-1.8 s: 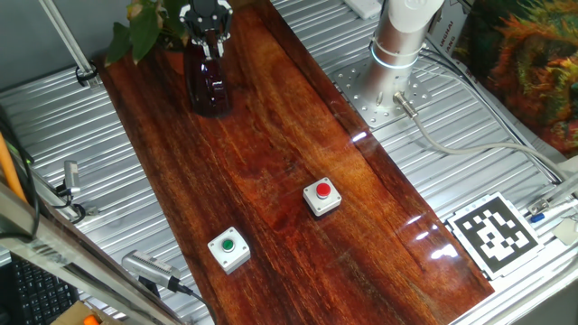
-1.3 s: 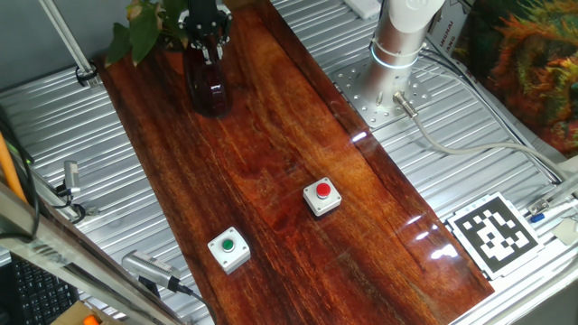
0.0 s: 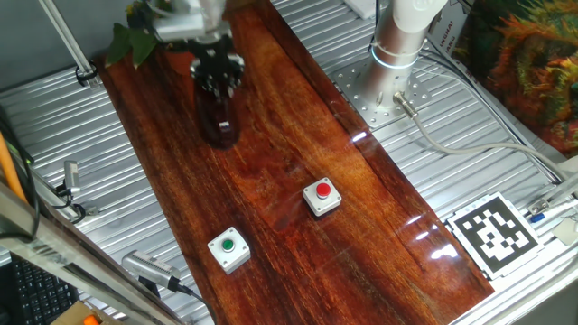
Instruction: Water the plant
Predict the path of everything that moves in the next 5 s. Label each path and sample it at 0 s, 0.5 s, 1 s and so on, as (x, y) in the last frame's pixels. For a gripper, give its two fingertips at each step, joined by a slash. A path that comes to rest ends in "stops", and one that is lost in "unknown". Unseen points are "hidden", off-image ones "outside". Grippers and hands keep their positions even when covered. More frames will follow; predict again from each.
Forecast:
dark purple watering can: (217, 112) (223, 121) (231, 132) (232, 136) stops
gripper: (230, 96)/(224, 97) (244, 113)/(237, 113) (247, 119)/(241, 119) (245, 124)/(239, 125) (244, 129)/(238, 129) (244, 129)/(237, 130) (250, 127)/(232, 128) (260, 122)/(223, 118) (254, 123)/(226, 108) (245, 120)/(231, 99) (239, 114)/(236, 101)

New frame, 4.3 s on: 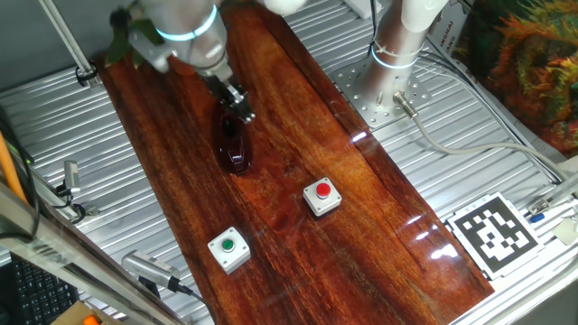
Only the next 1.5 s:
gripper: (249, 121)/(228, 101) (241, 116)/(235, 99) (237, 111)/(236, 103) (237, 107)/(237, 107)

